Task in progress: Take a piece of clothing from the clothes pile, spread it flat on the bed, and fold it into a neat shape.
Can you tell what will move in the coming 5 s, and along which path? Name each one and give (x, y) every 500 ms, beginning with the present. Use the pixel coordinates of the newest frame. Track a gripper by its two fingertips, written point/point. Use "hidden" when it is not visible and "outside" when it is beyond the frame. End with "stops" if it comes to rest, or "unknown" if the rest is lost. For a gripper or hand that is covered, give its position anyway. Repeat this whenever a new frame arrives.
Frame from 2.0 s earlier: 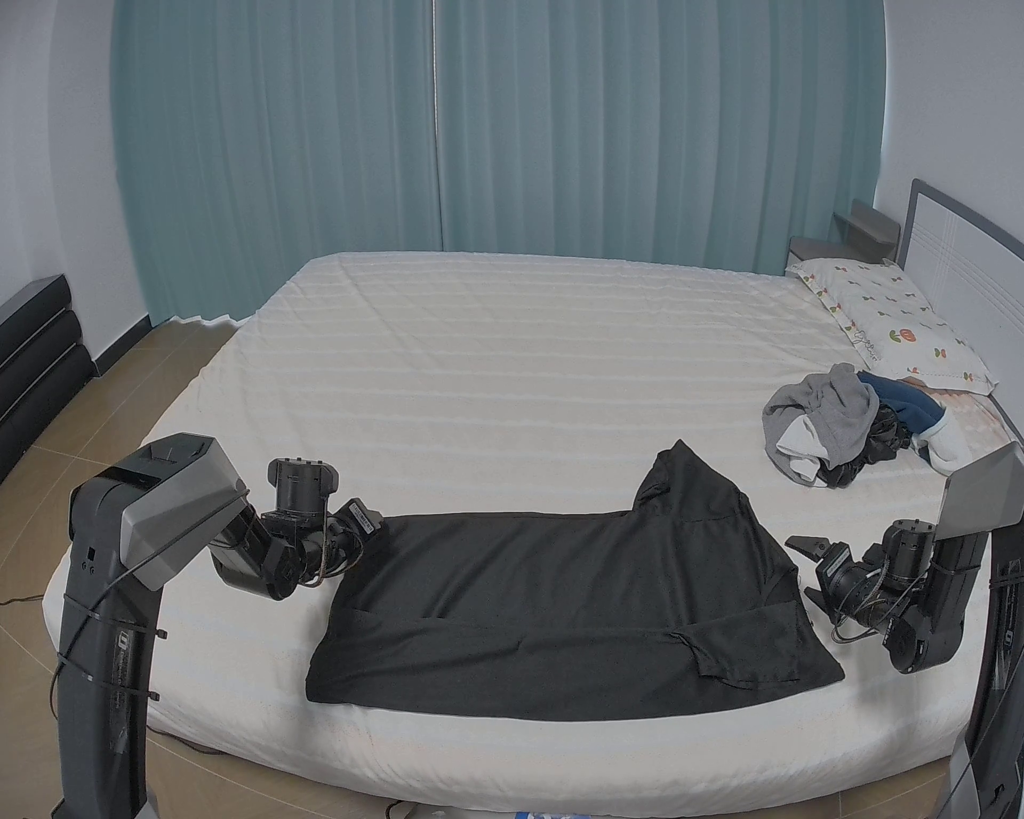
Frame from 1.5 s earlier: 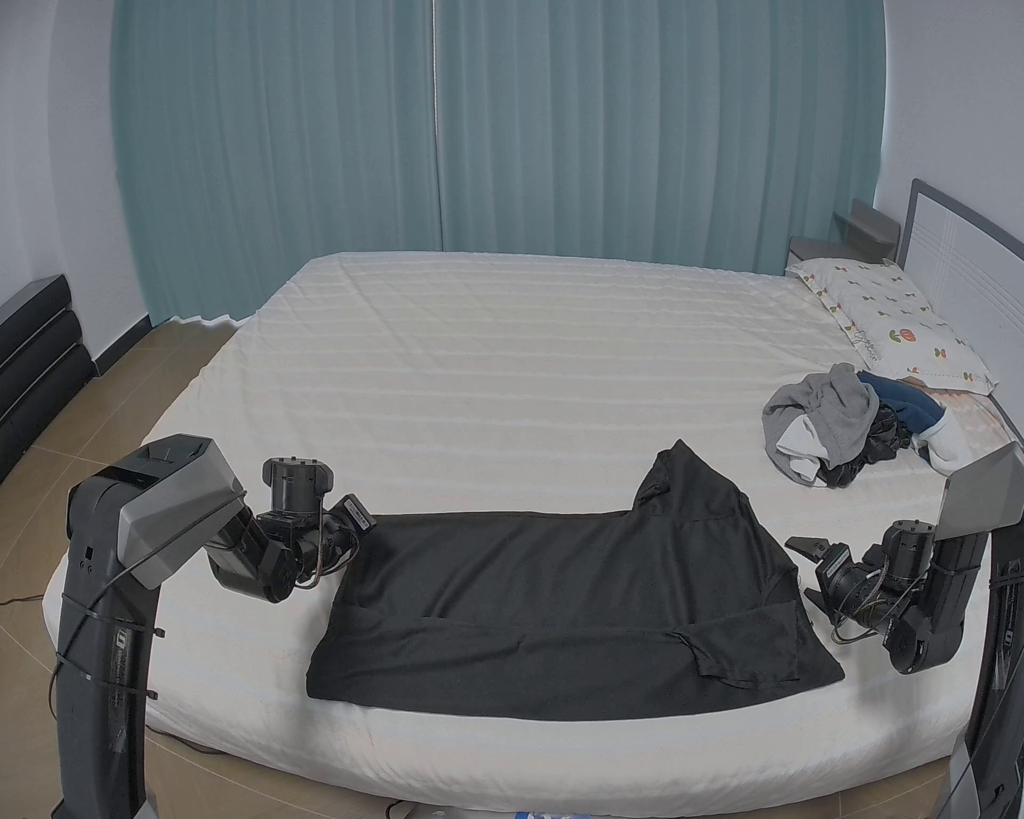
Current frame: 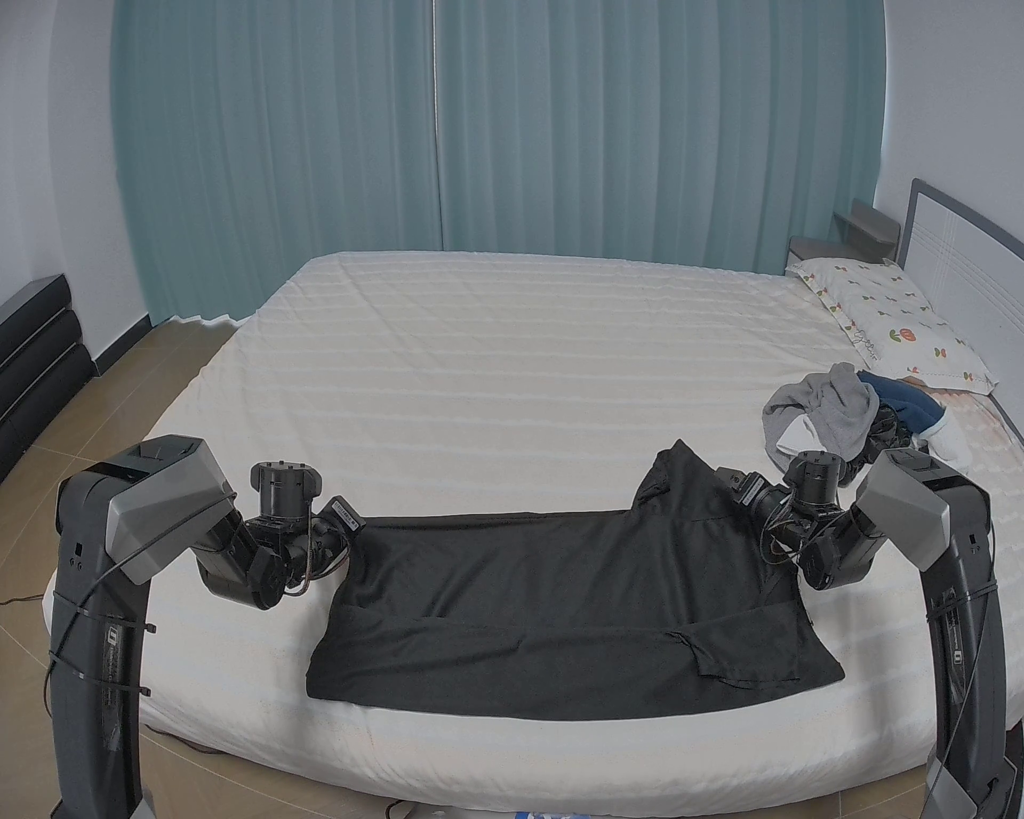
robot's left gripper: (353, 525)/(355, 523) (353, 525)/(355, 523) (352, 521)/(355, 519) (353, 522)/(355, 519) (353, 523)/(355, 520) (352, 522)/(355, 520) (347, 515)/(350, 512) (337, 504)/(339, 502) (336, 496)/(338, 494) stops
robot's right gripper: (723, 465)/(758, 497) (740, 480)/(742, 482) (755, 478)/(756, 480) (733, 469)/(758, 499) (726, 481)/(750, 502) (747, 488)/(748, 489) (767, 476)/(768, 478) (776, 470)/(777, 472) (783, 462)/(784, 463) (785, 464)/(786, 466) (784, 475)/(785, 477)

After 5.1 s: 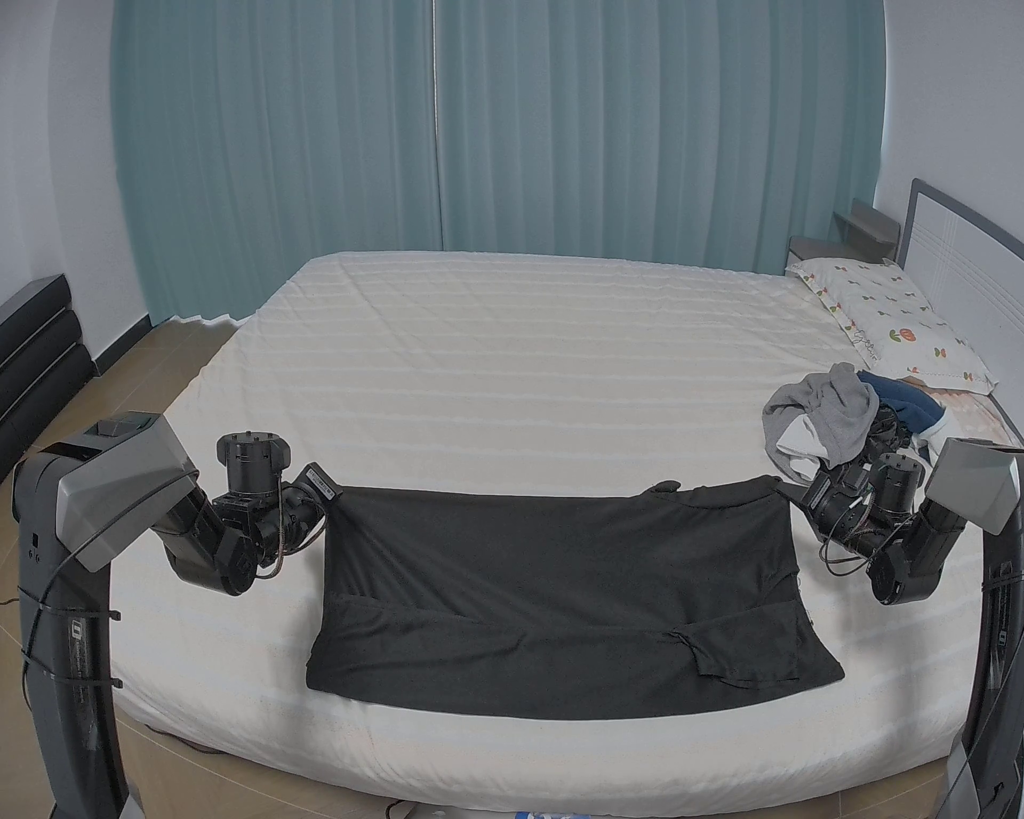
black T-shirt: (574, 598) (577, 609) (577, 613) (577, 614) (576, 616) (579, 631) (584, 643) stops
robot's left gripper: (329, 491)/(331, 488) (327, 515)/(330, 513) (322, 527)/(325, 525) (325, 496)/(328, 494) (322, 521)/(325, 519) (308, 559)/(311, 558) (302, 618)/(305, 618) (290, 633)/(316, 631) (267, 583)/(324, 561) (304, 571)/(353, 531) (321, 603)/(370, 563)
robot's right gripper: (784, 480)/(785, 482) (786, 500)/(787, 502) (797, 500)/(799, 502) (782, 474)/(784, 475) (786, 501)/(788, 503) (801, 545)/(803, 546) (808, 587)/(810, 588) (799, 591)/(821, 599) (803, 534)/(831, 564) (789, 510)/(812, 552) (781, 524)/(804, 566)

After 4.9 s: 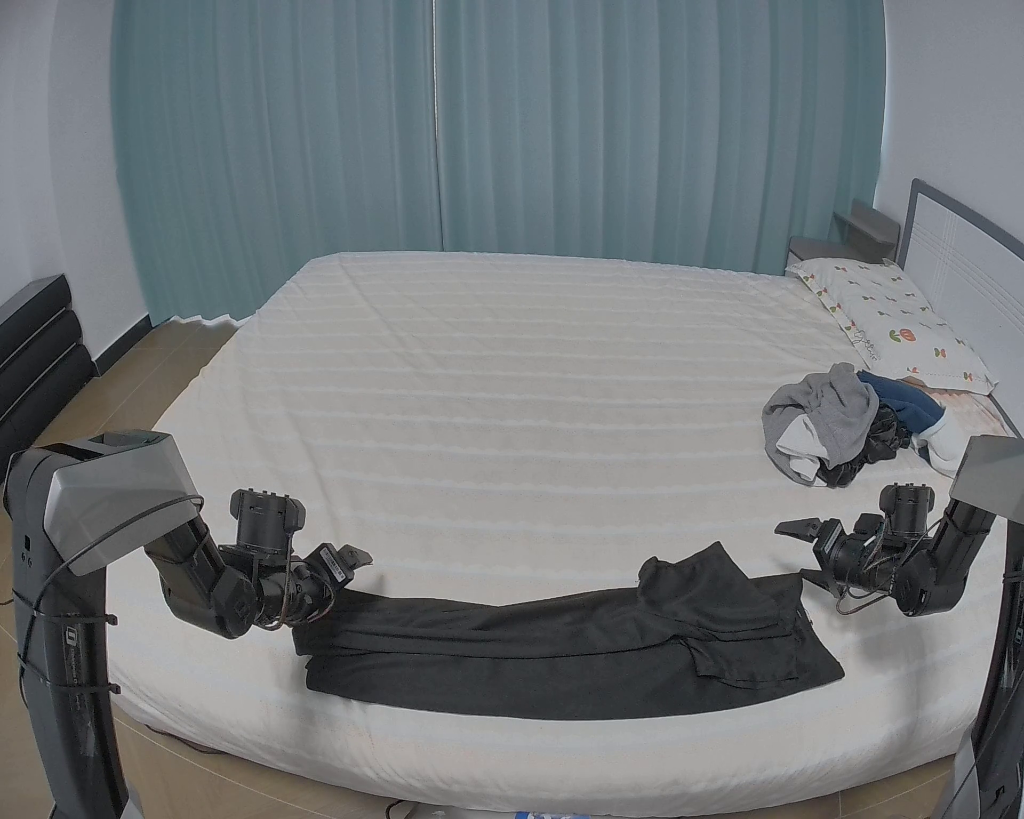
robot's left gripper: (319, 598)/(368, 558) (337, 593)/(348, 584) (326, 564)/(329, 561) (326, 571)/(329, 568) (327, 572)/(330, 569) (327, 572)/(330, 569) (327, 571)/(330, 568) (327, 571)/(330, 568) (326, 574)/(331, 568) (307, 590)/(350, 546) (304, 584)/(343, 537)
robot's right gripper: (782, 522)/(805, 565) (779, 529)/(803, 569) (783, 531)/(809, 570) (780, 538)/(806, 576) (773, 554)/(803, 590) (764, 562)/(797, 595) (783, 568)/(784, 569) (791, 545)/(792, 547) (776, 533)/(801, 564) (781, 524)/(808, 558) (753, 549)/(784, 578)

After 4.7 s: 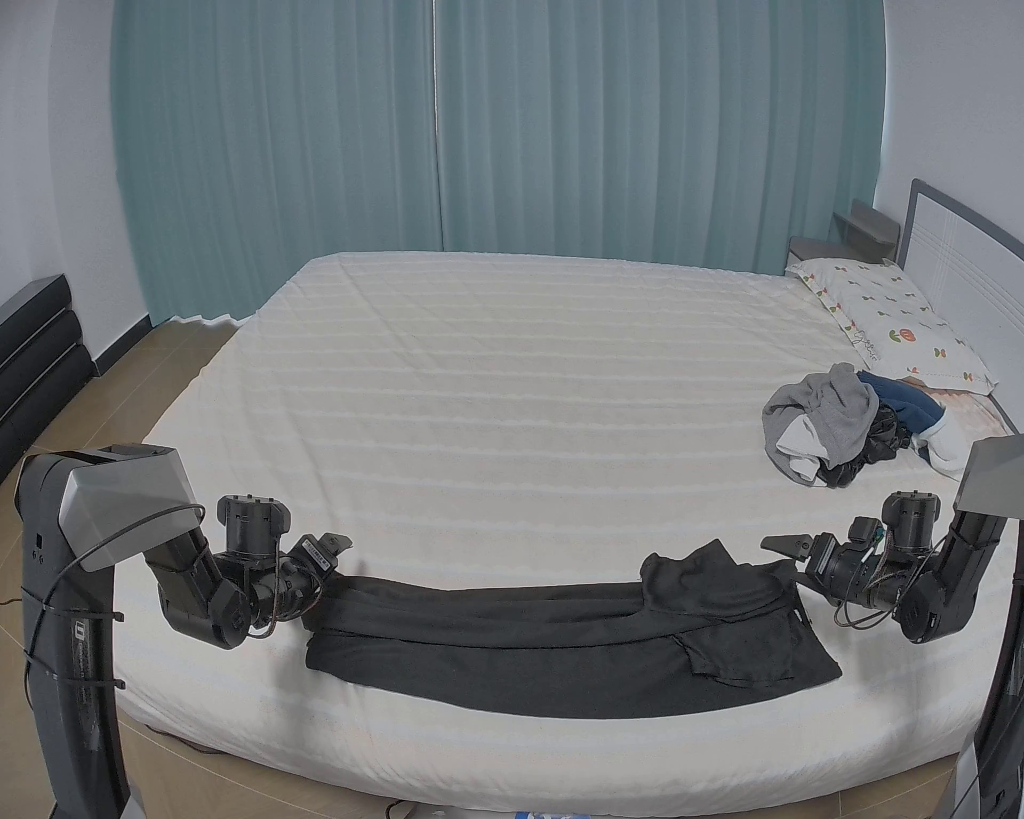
robot's left gripper: (306, 587)/(347, 542) (305, 584)/(344, 536) (304, 584)/(343, 537) (304, 584)/(343, 537) (304, 584)/(342, 537) (286, 563)/(325, 513) (283, 606)/(331, 556) (295, 631)/(348, 584) (317, 599)/(319, 596) (313, 577)/(316, 574) (314, 568)/(316, 564)
robot's right gripper: (768, 535)/(796, 568) (750, 560)/(777, 581) (770, 571)/(772, 572) (788, 589)/(790, 590) (787, 600)/(789, 601) (780, 562)/(813, 591) (767, 542)/(802, 586) (767, 562)/(804, 608) (752, 569)/(791, 617) (747, 575)/(789, 621) (730, 586)/(771, 636)

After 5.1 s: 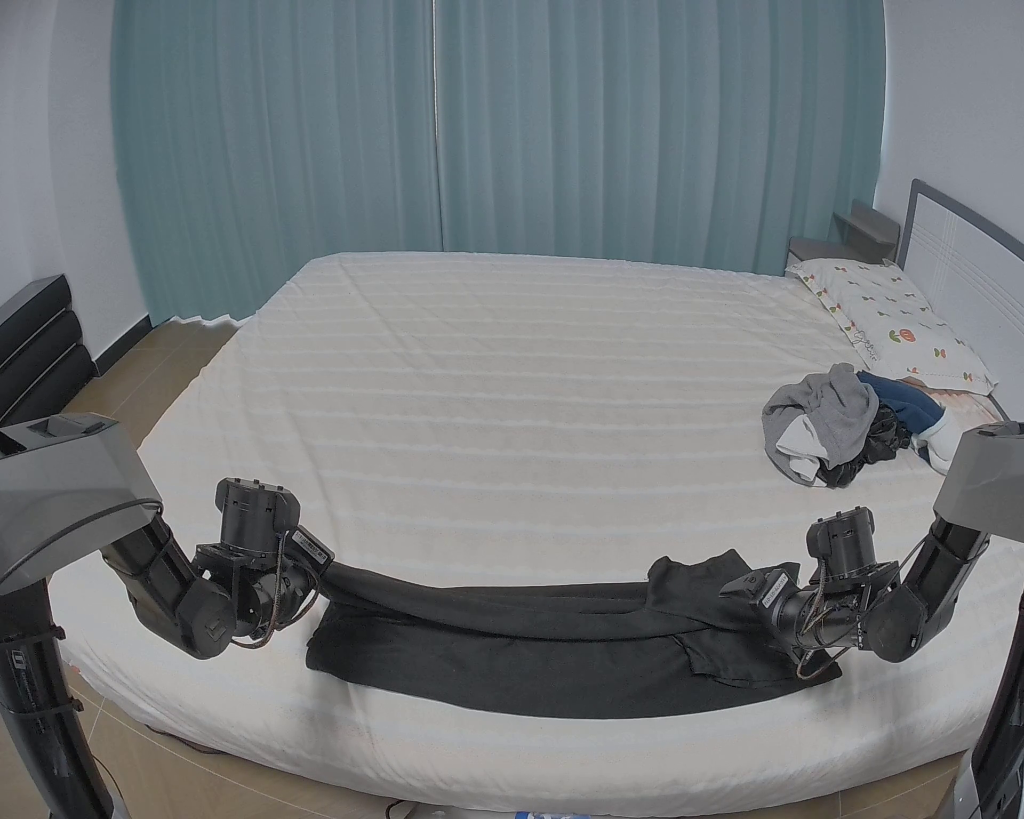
black T-shirt: (584, 640) (582, 638) (576, 622) (568, 611) (573, 631) stops
robot's left gripper: (314, 567)/(316, 563) (314, 560)/(316, 557) (312, 537)/(314, 533) (308, 506)/(310, 503) (311, 582)/(314, 580) (315, 609)/(322, 604) (285, 616)/(337, 574) (301, 615)/(350, 572) (303, 653)/(354, 615) (306, 655)/(359, 625) (313, 656)/(317, 655)
robot's right gripper: (727, 585)/(767, 635) (746, 589)/(763, 611) (758, 542)/(759, 545) (768, 515)/(770, 517) (765, 587)/(767, 589) (765, 597)/(767, 600) (762, 553)/(796, 596) (785, 533)/(808, 583) (788, 542)/(805, 594) stops

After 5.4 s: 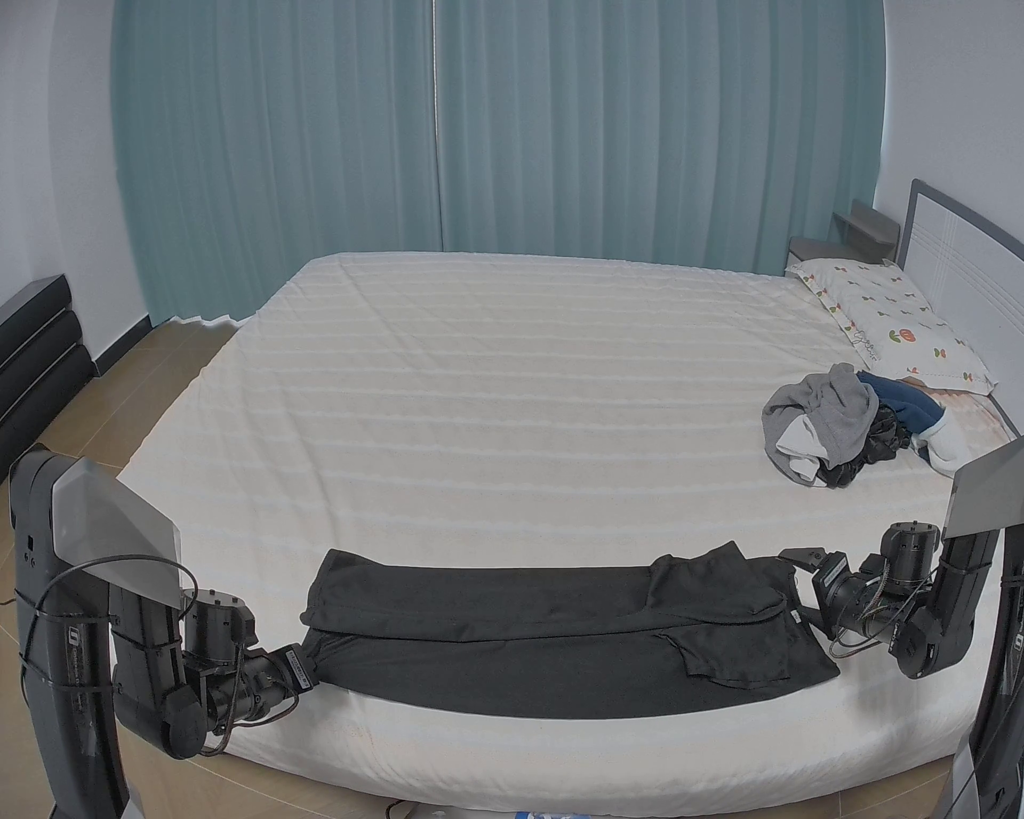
robot's left gripper: (306, 662)/(310, 661) (271, 656)/(325, 631) (270, 618)/(322, 587) (293, 609)/(353, 588) (313, 612)/(372, 593) (320, 613)/(381, 596) (346, 616)/(362, 612) (337, 598)/(343, 596) (335, 592)/(340, 590) (338, 580)/(343, 577) (362, 566)/(367, 563)
robot's right gripper: (784, 549)/(802, 601) (795, 540)/(811, 592) (803, 535)/(817, 588) (795, 544)/(813, 594) (793, 546)/(811, 596) (793, 546)/(812, 596) (794, 546)/(812, 596) (794, 546)/(812, 596) (796, 543)/(813, 593) (809, 529)/(824, 579) (806, 533)/(821, 582)

